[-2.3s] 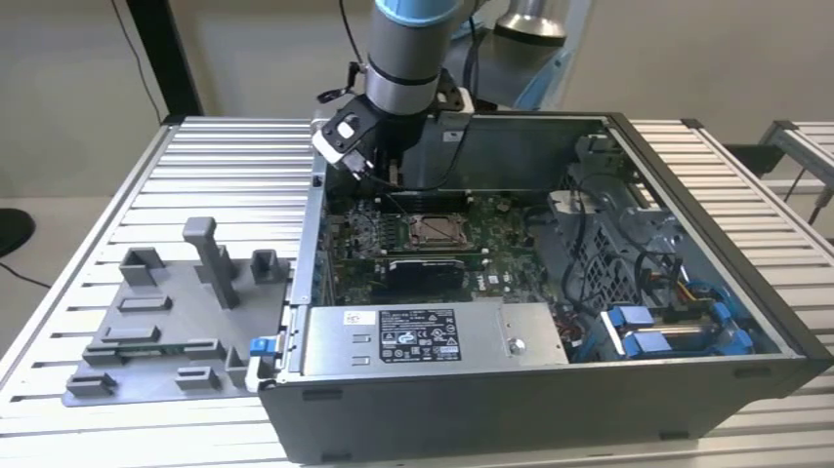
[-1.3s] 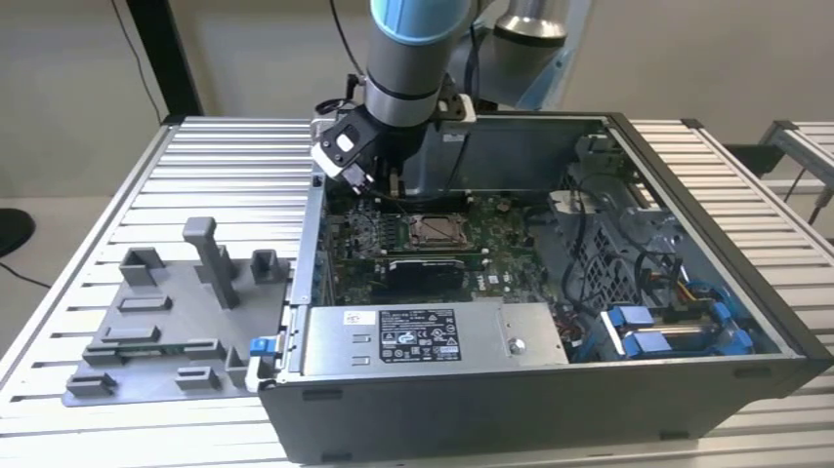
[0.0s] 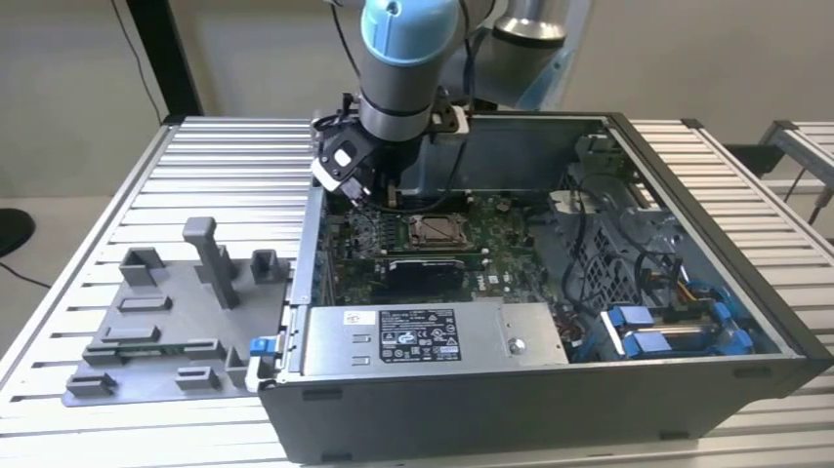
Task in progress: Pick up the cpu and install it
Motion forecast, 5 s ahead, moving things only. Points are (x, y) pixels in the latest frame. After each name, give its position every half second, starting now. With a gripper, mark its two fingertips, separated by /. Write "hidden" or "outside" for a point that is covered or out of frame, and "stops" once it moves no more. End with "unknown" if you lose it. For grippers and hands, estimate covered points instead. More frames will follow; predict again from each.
gripper: (378, 203)/(378, 203) (380, 203)/(380, 203) (379, 203)/(379, 203) (377, 200)/(377, 200) (376, 194)/(376, 194) (375, 189)/(375, 189) (374, 186)/(374, 186) (370, 182)/(370, 182) stops

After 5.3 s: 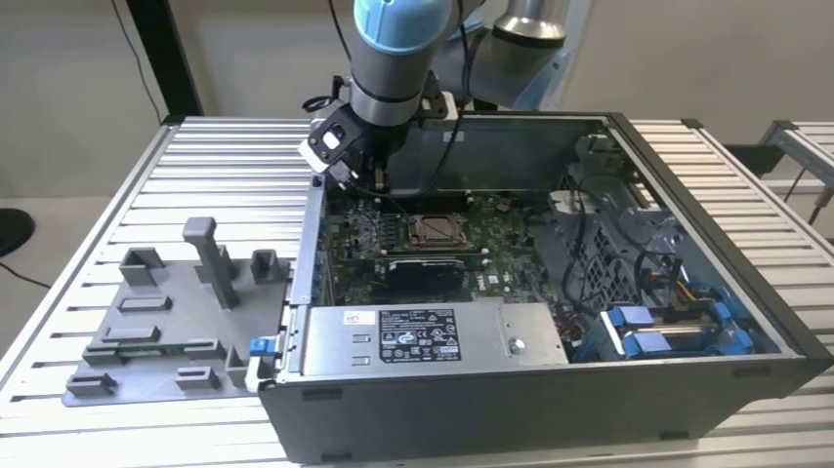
gripper: (364, 183)/(364, 183) (365, 185)/(365, 185) (366, 186)/(366, 186) (368, 186)/(368, 186) (371, 186)/(371, 186) (375, 187)/(375, 187) (377, 186)/(377, 186) (379, 186)/(379, 186) (386, 186)/(386, 186) stops

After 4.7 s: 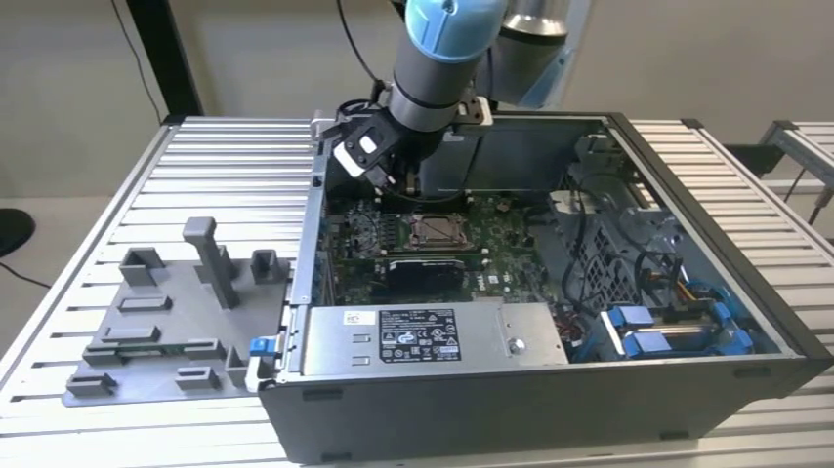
gripper: (390, 185)/(390, 185) (390, 190)/(390, 190) (393, 194)/(393, 194) (395, 198)/(395, 198) (402, 197)/(402, 197) (404, 195)/(404, 195) (404, 195)/(404, 195) (404, 198)/(404, 198) (407, 199)/(407, 199) stops

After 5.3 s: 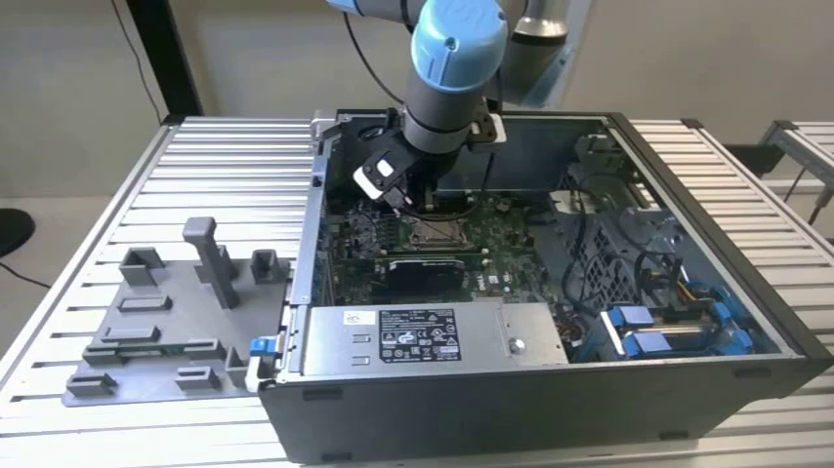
gripper: (411, 200)/(411, 200) (413, 201)/(413, 201) (415, 201)/(415, 201) (417, 201)/(417, 201) (420, 202)/(420, 202) (423, 202)/(423, 202) (424, 202)/(424, 202) (425, 202)/(425, 202) (427, 203)/(427, 203) stops

